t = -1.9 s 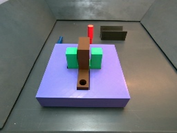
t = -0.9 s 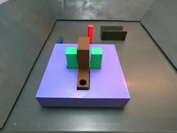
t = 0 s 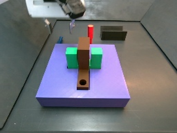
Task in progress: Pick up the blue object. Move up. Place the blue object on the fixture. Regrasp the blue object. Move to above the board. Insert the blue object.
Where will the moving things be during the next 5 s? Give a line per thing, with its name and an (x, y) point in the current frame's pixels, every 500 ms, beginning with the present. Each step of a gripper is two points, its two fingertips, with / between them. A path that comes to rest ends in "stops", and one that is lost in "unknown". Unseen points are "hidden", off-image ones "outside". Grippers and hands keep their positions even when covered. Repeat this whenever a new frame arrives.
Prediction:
blue peg: (59, 42) (59, 42) (59, 42) (59, 42) (59, 42) (59, 43) (60, 43) (61, 43) (59, 37) (63, 28) (71, 21)
gripper: (71, 33)/(51, 33) (69, 42)/(51, 42) (69, 45)/(50, 45) (68, 47)/(50, 47) (67, 49)/(49, 48) (63, 49)/(54, 49) (64, 48)/(56, 48) (64, 49)/(56, 48) (63, 41)/(54, 41) (67, 31)/(58, 31) (76, 17)/(67, 17)

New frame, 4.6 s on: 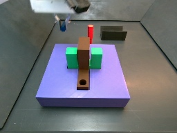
blue peg: (64, 26) (73, 20) (82, 15) (91, 9) (97, 14) (100, 16) (106, 20) (111, 22) (115, 24) (116, 25) (117, 28)
gripper: (68, 29)/(59, 29) (79, 15)/(69, 14) (88, 7)/(78, 7) (95, 10)/(86, 9) (101, 14)/(92, 13) (105, 15)/(96, 15) (110, 20)/(101, 20) (115, 22)/(107, 22) (120, 24)/(112, 24) (121, 25)/(112, 25) (122, 29)/(114, 29)

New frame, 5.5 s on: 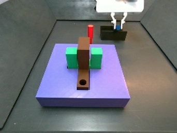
blue peg: (118, 29) (119, 24) (120, 27) (119, 27) (119, 27) stops
gripper: (122, 29)/(114, 29) (125, 24)/(116, 25) (125, 26)/(117, 27) (124, 27)/(116, 27) (124, 26)/(116, 27) (127, 27)/(112, 29) (130, 22)/(112, 24) (135, 17)/(116, 18) (137, 17)/(119, 17) (136, 16)/(118, 15) (134, 14)/(117, 13)

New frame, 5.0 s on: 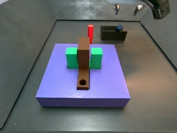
gripper: (134, 14)/(117, 13) (134, 15)/(116, 14) (130, 19)/(112, 19) (129, 24)/(111, 25) (128, 26)/(110, 29) (127, 27)/(110, 30) (127, 26)/(110, 29) (128, 26)/(110, 27) (128, 26)/(110, 28) (125, 27)/(117, 28) (127, 26)/(118, 27)

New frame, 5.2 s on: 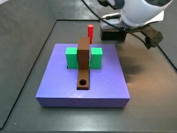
blue peg: hidden hidden (127, 10) hidden hidden hidden hidden (82, 1) (81, 19) (81, 43) (81, 60)
gripper: (127, 26)/(119, 27) (126, 27)/(118, 28) (132, 6)/(123, 7) outside outside outside outside outside (90, 4)/(65, 5) (92, 39)/(73, 40) (89, 53)/(71, 55)

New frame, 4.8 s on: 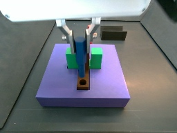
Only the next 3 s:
blue peg: (81, 57) (82, 66) (82, 67) (85, 72) (84, 75) (83, 77) (83, 79)
gripper: (89, 49)/(71, 50) (90, 59)/(73, 60) (91, 60)/(74, 61) (92, 66)/(76, 67) (92, 69)/(77, 69) (93, 70)/(77, 70) (90, 74)/(75, 75)

